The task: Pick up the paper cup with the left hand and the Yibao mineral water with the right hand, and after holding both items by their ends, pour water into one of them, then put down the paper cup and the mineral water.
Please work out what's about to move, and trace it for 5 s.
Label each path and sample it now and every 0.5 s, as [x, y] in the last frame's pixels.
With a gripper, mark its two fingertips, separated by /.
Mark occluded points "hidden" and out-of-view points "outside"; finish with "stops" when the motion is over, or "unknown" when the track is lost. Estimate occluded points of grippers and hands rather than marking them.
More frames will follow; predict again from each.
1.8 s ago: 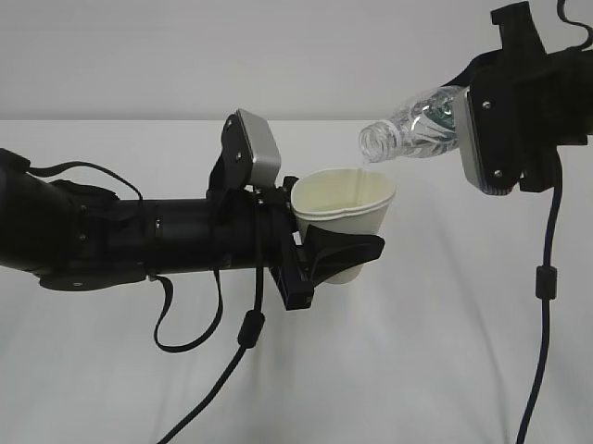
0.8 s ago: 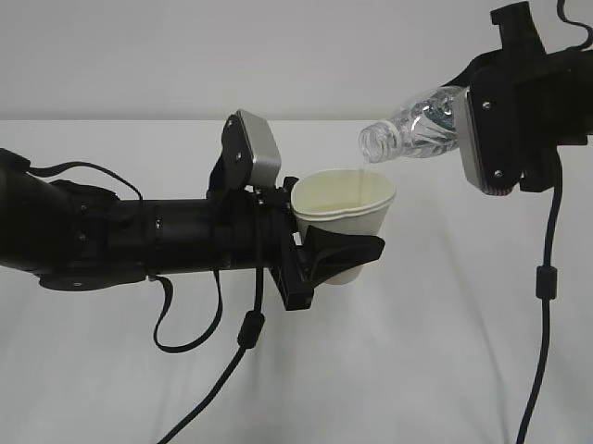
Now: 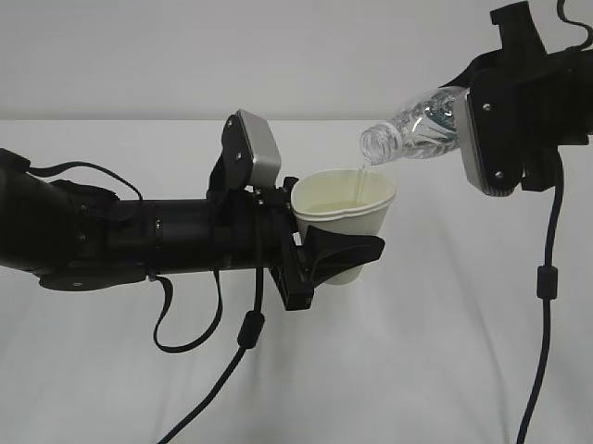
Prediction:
white paper cup: [342, 223] [342, 223] [342, 223] [342, 223] [342, 223] [342, 223] [339, 216] [338, 215] [338, 215] [338, 214] [336, 208]
clear water bottle with green label: [450, 118] [450, 118] [450, 118] [451, 118] [451, 115] [452, 112] [454, 107] [449, 106] [447, 100] [446, 86] [442, 72]
robot's left gripper: [363, 217]/[380, 247] [363, 217]/[380, 247] [363, 218]/[380, 248] [363, 218]/[380, 248] [363, 218]/[380, 248] [363, 218]/[380, 248] [360, 211]/[379, 239] [360, 210]/[378, 237] [360, 209]/[378, 237] [360, 209]/[378, 237] [357, 203]/[376, 229]
robot's right gripper: [451, 130]/[443, 93] [451, 130]/[443, 93] [451, 129]/[443, 92] [452, 129]/[444, 92] [451, 126]/[444, 89] [452, 124]/[445, 87] [452, 121]/[445, 83] [446, 124]/[441, 85] [443, 125]/[442, 86] [438, 125]/[446, 87] [433, 118]/[448, 84]

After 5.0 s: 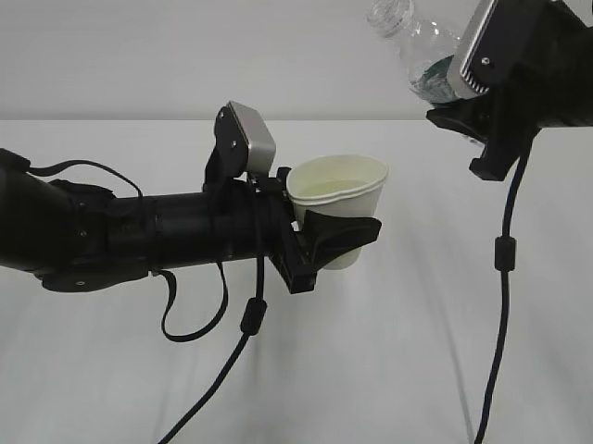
white paper cup: [336, 208] [319, 198] [288, 182] [281, 179] [276, 175] [269, 171] [263, 167] stops
clear water bottle with green label: [442, 72] [443, 78] [450, 92] [464, 79] [472, 70] [484, 68] [498, 81] [500, 105] [504, 125] [501, 137] [495, 125]
robot's left gripper: [357, 203]/[376, 229] [338, 193]/[358, 217] [306, 176]/[326, 197] [296, 172]/[316, 192] [296, 172]/[316, 191] [284, 164]/[304, 182] stops
robot's right gripper: [433, 118]/[448, 84] [423, 127]/[443, 100] [429, 134]/[451, 112] [445, 115]/[470, 99] [434, 108]/[460, 94] [448, 98]/[476, 86] [469, 97]/[499, 89] [466, 123]/[495, 115] [467, 146]/[496, 141] [467, 158]/[495, 154] [463, 142]/[491, 137]

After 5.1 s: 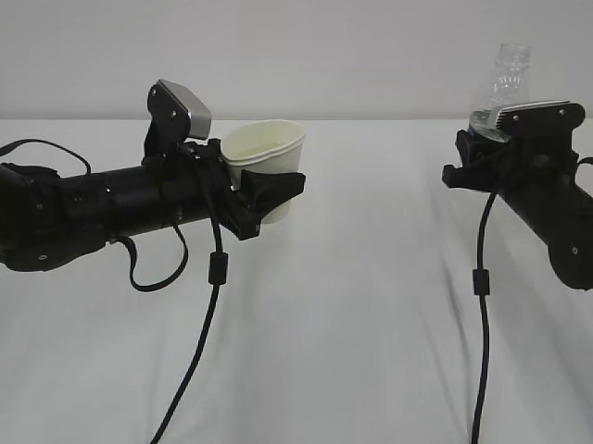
white paper cup: [264, 168] [266, 171] [267, 173] [269, 176] [270, 178] [271, 179] [274, 181] stops
clear water bottle with green label: [494, 122] [485, 124] [479, 132] [479, 144] [473, 147] [476, 145] [479, 147] [477, 153] stops
robot's left gripper: [281, 164]/[301, 181] [283, 166]/[302, 185] [284, 168]/[303, 187] [285, 170]/[304, 189] [288, 174]/[306, 194] [288, 174]/[306, 195] [293, 176]/[311, 198] stops
robot's right gripper: [462, 140]/[490, 135] [457, 142]/[484, 138] [452, 149]/[478, 144] [452, 156]/[478, 152] [447, 157]/[471, 153] [451, 154]/[475, 150] [453, 154]/[478, 150] [450, 165]/[474, 161] [450, 167]/[474, 162] [449, 170]/[474, 166] [445, 170]/[471, 165]

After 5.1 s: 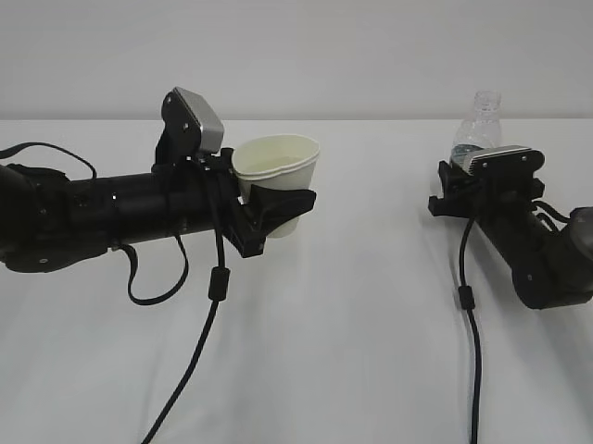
white paper cup: [276, 182] [276, 182] [276, 182] [276, 182] [276, 182] [276, 182] [275, 181] [274, 180] [269, 175] [256, 165] [232, 154]
robot's left gripper: [293, 177]/[312, 198] [293, 177]/[312, 198] [293, 177]/[311, 199] [293, 177]/[311, 199] [293, 177]/[311, 199] [293, 177]/[311, 199] [292, 177]/[311, 198] [290, 175]/[309, 196] [287, 172]/[307, 192] [269, 158]/[290, 174] [245, 149]/[266, 162]
robot's right gripper: [440, 171]/[471, 164] [430, 182]/[470, 173] [431, 194]/[471, 185] [436, 188]/[478, 179] [446, 185]/[490, 176] [459, 187]/[506, 177] [477, 184]/[527, 173] [496, 172]/[551, 160] [515, 147]/[574, 134] [553, 115]/outside outside

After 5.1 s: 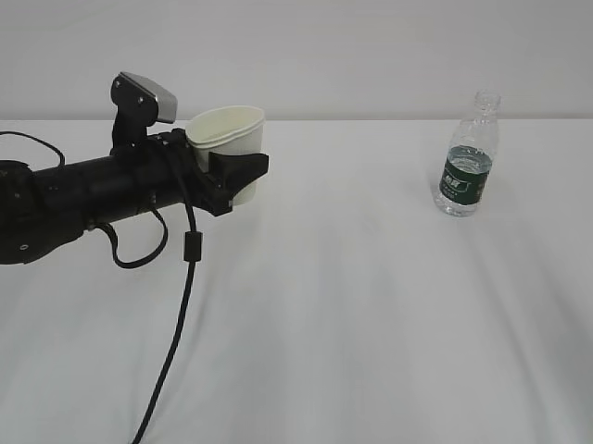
white paper cup: [228, 153] [228, 153] [228, 152] [226, 151] [223, 150] [214, 149] [212, 147] [217, 147] [213, 145] [213, 150] [202, 146]
robot's left gripper: [244, 148]/[265, 162] [244, 148]/[265, 162] [242, 147]/[264, 160] [241, 146]/[263, 159] [241, 146]/[263, 158] [230, 145]/[252, 156] [226, 143]/[248, 154] [237, 144]/[258, 158] [230, 143]/[252, 155] [227, 143]/[249, 155] [213, 142]/[236, 152]

